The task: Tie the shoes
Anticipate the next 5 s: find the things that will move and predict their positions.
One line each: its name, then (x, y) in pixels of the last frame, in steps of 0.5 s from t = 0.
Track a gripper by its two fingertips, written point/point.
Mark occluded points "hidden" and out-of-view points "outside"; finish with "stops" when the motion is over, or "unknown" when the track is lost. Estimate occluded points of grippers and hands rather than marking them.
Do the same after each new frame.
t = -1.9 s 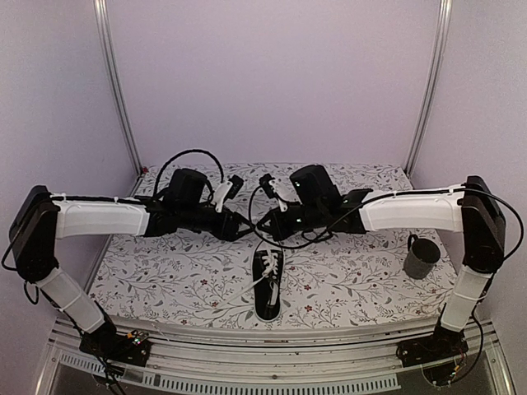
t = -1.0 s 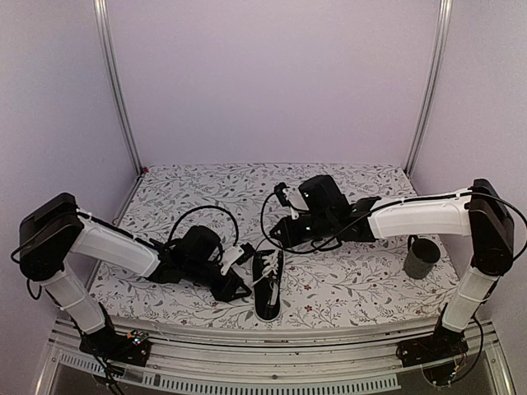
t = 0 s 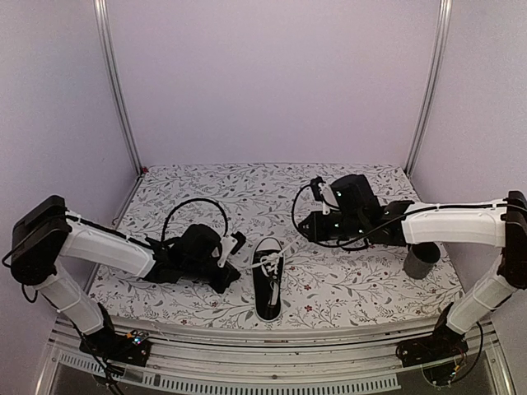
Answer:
white shoelace: (268, 260) (273, 264) (271, 265) (271, 263) (269, 272) (270, 271) (273, 268) (270, 270) stops
robot's left gripper: (238, 275)/(238, 276) (215, 273)/(215, 273) (195, 264)/(196, 264) (192, 264)/(192, 264) (187, 280)/(187, 280) (190, 280)/(190, 280) (177, 270)/(198, 269) (226, 270)/(240, 277) (241, 284)/(252, 292) (245, 285)/(254, 293) (249, 286)/(253, 289)
robot's right gripper: (301, 226)/(301, 226) (346, 251)/(346, 251) (350, 253)/(350, 253) (350, 245)/(350, 245) (355, 268)/(355, 269) (353, 264)/(357, 266) (351, 252)/(372, 260) (352, 233)/(372, 244) (366, 229)/(386, 243) (354, 236)/(374, 248) (337, 258)/(355, 263)

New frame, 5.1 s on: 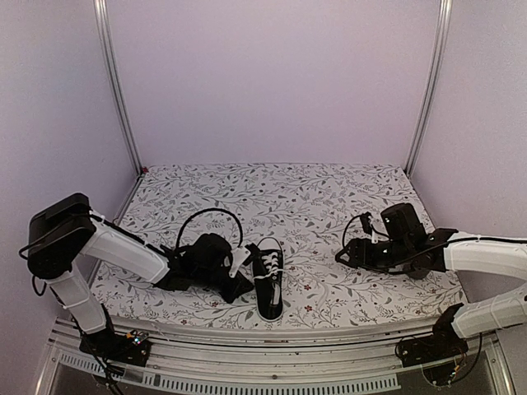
robot's left gripper: (250, 286)/(253, 288) (260, 271)/(260, 272) (271, 267)/(271, 268) (267, 266)/(267, 266) (269, 260)/(269, 260) (270, 259)/(270, 259) (254, 275)/(262, 279) (260, 285)/(271, 288) (269, 282)/(281, 284) (269, 280)/(274, 281) (272, 271)/(272, 271)
robot's right gripper: (336, 258)/(354, 262) (330, 273)/(346, 275) (319, 289)/(334, 289) (330, 290)/(331, 290) (305, 228)/(305, 228) (253, 244)/(253, 244) (261, 245)/(261, 245) (266, 242)/(266, 242) (267, 243)/(267, 243) (269, 246)/(269, 246) (271, 247)/(271, 247)

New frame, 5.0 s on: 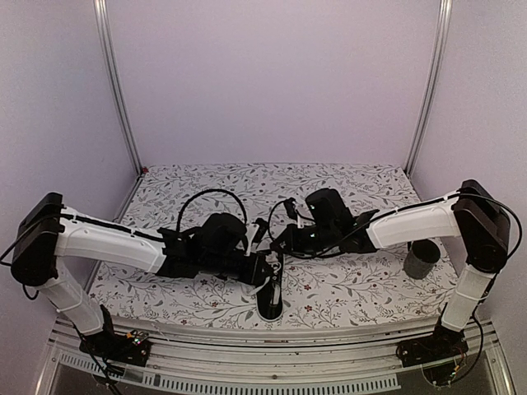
robot's left gripper: (272, 272)/(272, 272) (266, 272)/(266, 272) (264, 274)/(264, 275) (265, 274)/(265, 274) (261, 277)/(261, 277) (261, 278)/(261, 278) (259, 278)/(259, 278) (258, 277)/(259, 278) (241, 262)/(253, 271) (239, 277)/(248, 281) (248, 277)/(258, 282)
robot's right gripper: (272, 246)/(272, 246) (245, 259)/(245, 259) (250, 249)/(262, 250) (282, 252)/(292, 252) (262, 266)/(269, 267) (255, 271)/(260, 271) (256, 273)/(260, 274) (259, 273)/(259, 273) (270, 267)/(270, 267) (276, 269)/(276, 269) (276, 269)/(276, 269)

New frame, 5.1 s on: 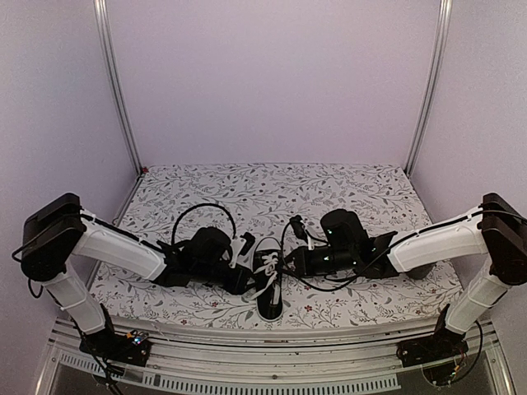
robot's left gripper: (250, 278)/(258, 282) (255, 279)/(255, 279) (249, 271)/(249, 271) (270, 274)/(270, 274) (302, 282)/(302, 282) (307, 295)/(308, 297) (282, 278)/(298, 296) (232, 251)/(250, 262) (250, 260)/(265, 272) (263, 259)/(274, 269) (271, 260)/(272, 260)
robot's right gripper: (276, 269)/(276, 269) (276, 269)/(276, 269) (272, 265)/(273, 265) (265, 260)/(265, 261) (267, 260)/(267, 260) (271, 259)/(271, 259) (271, 259)/(271, 259) (274, 255)/(274, 255) (272, 255)/(272, 255) stops

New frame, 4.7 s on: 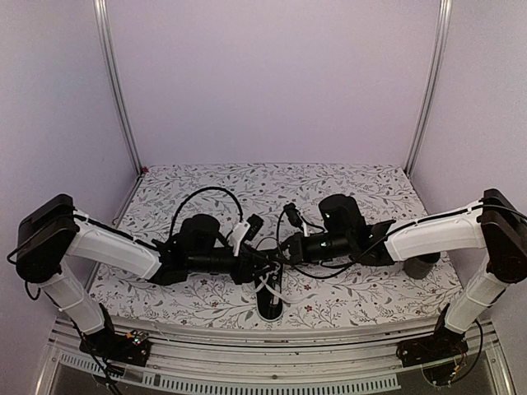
white shoelace: (272, 281) (272, 280) (271, 278) (269, 277) (268, 274) stops
robot's left gripper: (268, 259)/(274, 265) (270, 258)/(271, 258) (269, 256)/(270, 256) (269, 256)/(269, 256) (269, 256)/(269, 256) (264, 262)/(264, 262) (263, 268)/(263, 268) (260, 274)/(260, 275) (253, 285)/(255, 286) (226, 283)/(241, 290) (248, 253)/(260, 258)
robot's right gripper: (270, 257)/(270, 257) (270, 258)/(281, 259) (274, 287)/(286, 284) (277, 298)/(284, 295) (282, 290)/(282, 290) (281, 265)/(282, 265) (274, 268)/(275, 268) (282, 270)/(282, 270) (289, 275)/(289, 275) stops

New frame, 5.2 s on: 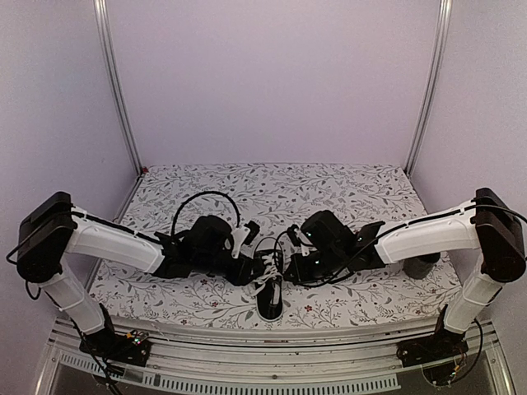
robot's left gripper: (253, 266)/(263, 271) (257, 264)/(265, 269) (263, 248)/(271, 254) (265, 259)/(269, 263) (264, 268)/(267, 271) (263, 269)/(268, 273) (267, 271)/(267, 271) (266, 266)/(266, 266) (263, 268)/(267, 271) (263, 269)/(267, 272) (264, 273)/(268, 276)
robot's right gripper: (285, 277)/(285, 277) (284, 277)/(284, 277) (283, 277)/(283, 277) (282, 277)/(282, 277) (282, 277)/(282, 277) (282, 277)/(282, 277) (282, 277)/(282, 277) (271, 274)/(271, 274) (282, 280)/(282, 280) (287, 284)/(287, 284) (287, 284)/(287, 284)

